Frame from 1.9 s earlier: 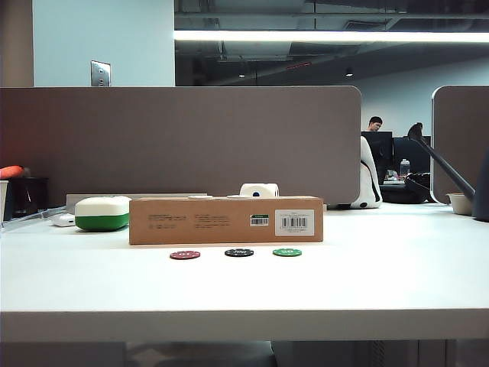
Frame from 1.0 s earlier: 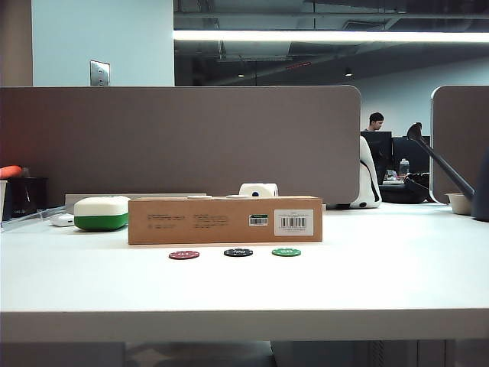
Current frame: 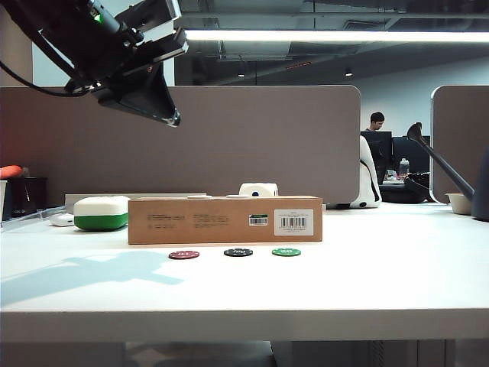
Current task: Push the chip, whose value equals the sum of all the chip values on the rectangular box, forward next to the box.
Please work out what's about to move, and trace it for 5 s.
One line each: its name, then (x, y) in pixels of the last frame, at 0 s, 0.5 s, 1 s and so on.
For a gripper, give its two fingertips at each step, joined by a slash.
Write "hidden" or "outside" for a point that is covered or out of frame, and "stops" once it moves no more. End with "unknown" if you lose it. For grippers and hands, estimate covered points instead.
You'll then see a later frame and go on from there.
robot's left gripper: (180, 121)/(180, 121) (175, 135)/(175, 135) stops
robot's right gripper: outside outside outside outside (467, 43)/(467, 43) (255, 172)/(255, 172) (196, 233)/(196, 233) (181, 247)/(181, 247) (185, 259)/(185, 259) (184, 258)/(184, 258) (197, 254)/(197, 254)

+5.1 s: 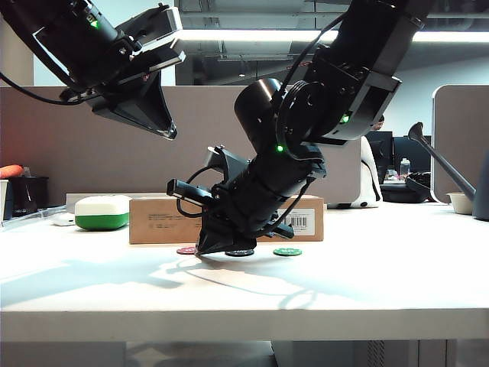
red poker chip: (191, 251) (190, 251) (190, 251) (195, 248) (197, 247) (199, 246) stops
robot's right gripper: (197, 254)/(197, 254) (188, 254)/(188, 254) (186, 255)/(186, 255) (186, 251)/(186, 251) (188, 252)/(188, 252) (195, 252)/(195, 252) (203, 246)/(203, 246) (192, 237)/(192, 237) (224, 198)/(224, 198) (266, 145)/(266, 145) (325, 125)/(325, 125)

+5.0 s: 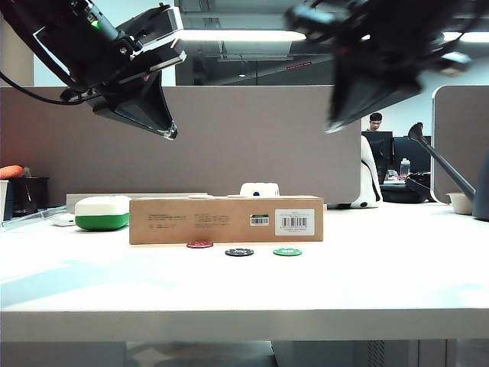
robot's left gripper: (177, 135)/(177, 135) (177, 135)/(177, 135) (177, 135)/(177, 135) (104, 97)/(104, 97) outside outside outside outside outside outside outside
robot's right gripper: (331, 122)/(331, 122) (439, 100)/(439, 100) stops

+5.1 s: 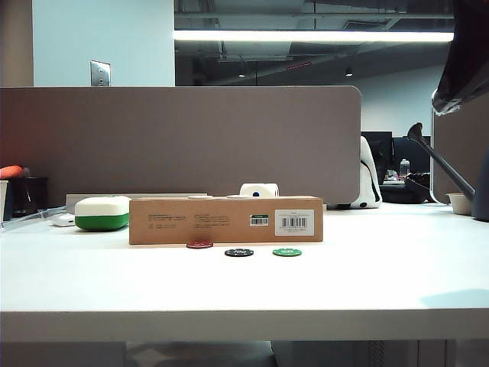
robot's right gripper: (439, 101)/(439, 101) (439, 101)/(439, 101) (439, 101)/(439, 101) (439, 101)/(439, 101) outside outside outside outside outside outside outside

